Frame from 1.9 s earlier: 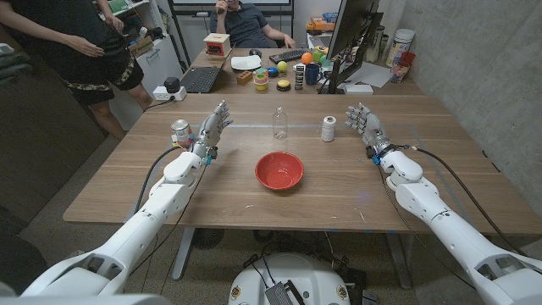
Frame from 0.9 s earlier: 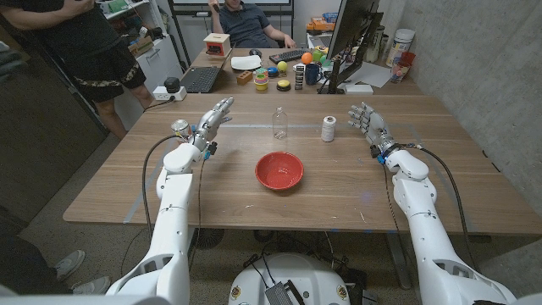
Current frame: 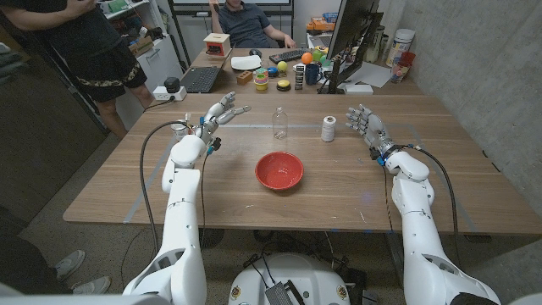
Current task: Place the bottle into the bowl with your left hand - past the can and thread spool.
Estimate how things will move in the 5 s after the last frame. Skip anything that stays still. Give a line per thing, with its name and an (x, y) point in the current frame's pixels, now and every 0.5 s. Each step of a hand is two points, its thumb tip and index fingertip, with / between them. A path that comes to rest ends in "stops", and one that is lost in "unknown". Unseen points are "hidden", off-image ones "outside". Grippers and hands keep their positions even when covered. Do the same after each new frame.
left robot hand: (251, 108)/(234, 92) (256, 110)/(237, 88) (264, 111)/(247, 87) (270, 112)/(253, 88) (274, 113)/(258, 89) (278, 114)/(264, 90) (281, 116)/(268, 94) (284, 118)/(273, 97) (292, 122)/(279, 99) (297, 124)/(284, 102) (298, 126)/(285, 104)

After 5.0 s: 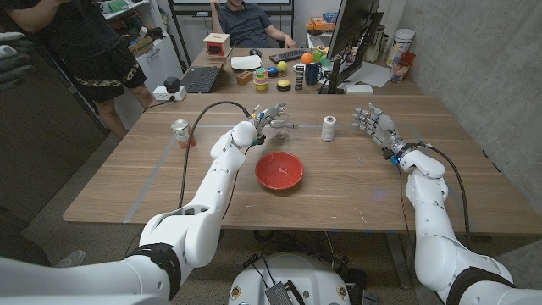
left robot hand: (298, 126)/(285, 104) (299, 127)/(287, 108) (298, 127)/(289, 114) (296, 126)/(290, 116) (294, 124)/(288, 115) (294, 121)/(286, 111) (294, 119)/(286, 109) (295, 117)/(288, 106) (296, 116)/(290, 104) (299, 118)/(293, 105) (302, 120)/(297, 108)

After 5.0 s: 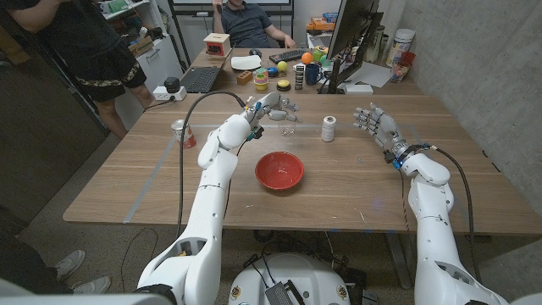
clear plastic bottle: (286, 118) (289, 121) (291, 126) (290, 132) (289, 137) (288, 142) (286, 146) (281, 151) (277, 155) (274, 159) (274, 162)
left robot hand: (302, 120)/(297, 108) (305, 125)/(301, 111) (306, 130)/(304, 115) (305, 137)/(304, 121) (304, 144)/(304, 126) (301, 150)/(303, 131) (299, 155)/(302, 136) (294, 159)/(297, 141) (290, 164)/(294, 146) (288, 168)/(292, 151) (288, 171)/(292, 154)

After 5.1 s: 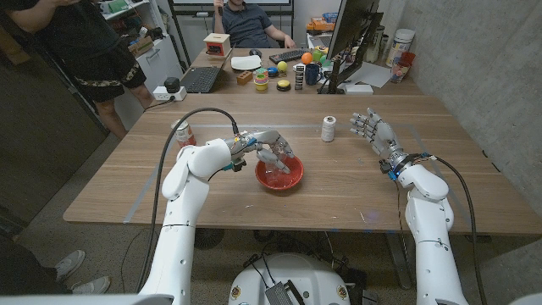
left robot hand: (289, 172)/(292, 155) (290, 175)/(294, 158) (289, 178)/(293, 162) (288, 180)/(294, 164) (288, 181)/(295, 164) (288, 180)/(296, 160) (288, 179)/(295, 156) (289, 178)/(296, 154) (290, 175)/(295, 151) (291, 171)/(295, 146) (292, 166)/(295, 140)

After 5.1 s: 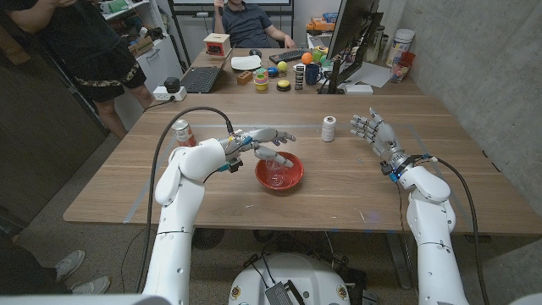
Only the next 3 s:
left robot hand: (292, 165)/(296, 139) (294, 158)/(296, 131) (296, 152)/(297, 124) (297, 145)/(296, 116) (298, 136)/(295, 105) (298, 127)/(293, 93) (297, 118)/(290, 82)

